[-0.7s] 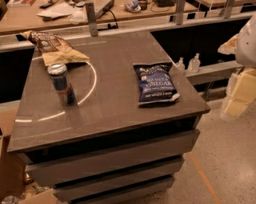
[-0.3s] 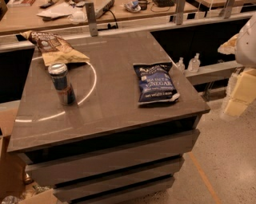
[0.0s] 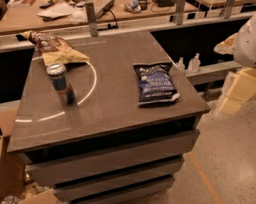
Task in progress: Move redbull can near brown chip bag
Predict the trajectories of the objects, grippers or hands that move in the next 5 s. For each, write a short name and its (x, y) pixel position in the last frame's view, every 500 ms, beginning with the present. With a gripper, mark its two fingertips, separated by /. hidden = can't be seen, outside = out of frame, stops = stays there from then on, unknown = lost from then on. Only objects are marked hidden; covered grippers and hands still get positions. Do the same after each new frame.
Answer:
robot gripper: (219, 117)/(215, 49) (195, 116)/(193, 51) (174, 114)/(172, 54) (154, 113)/(150, 58) (141, 112)/(137, 59) (131, 111)/(128, 58) (121, 109)/(119, 57) (102, 112)/(101, 62) (85, 113)/(85, 64) (71, 111)/(72, 64) (61, 109)/(62, 64)

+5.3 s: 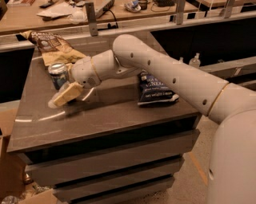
blue and silver Red Bull can: (62, 84) (66, 78) (79, 67) (89, 51) (90, 44) (90, 42) (90, 45) (89, 49) (89, 51) stops
robot gripper: (51, 105)/(53, 67) (52, 94)/(52, 72) (64, 77)/(65, 62) (74, 61)/(75, 47) (75, 52)/(77, 39) (76, 49)/(78, 37) (76, 51)/(78, 40) (76, 55)/(77, 44) (76, 57)/(77, 46) (75, 61)/(81, 43) (82, 68)/(96, 39)

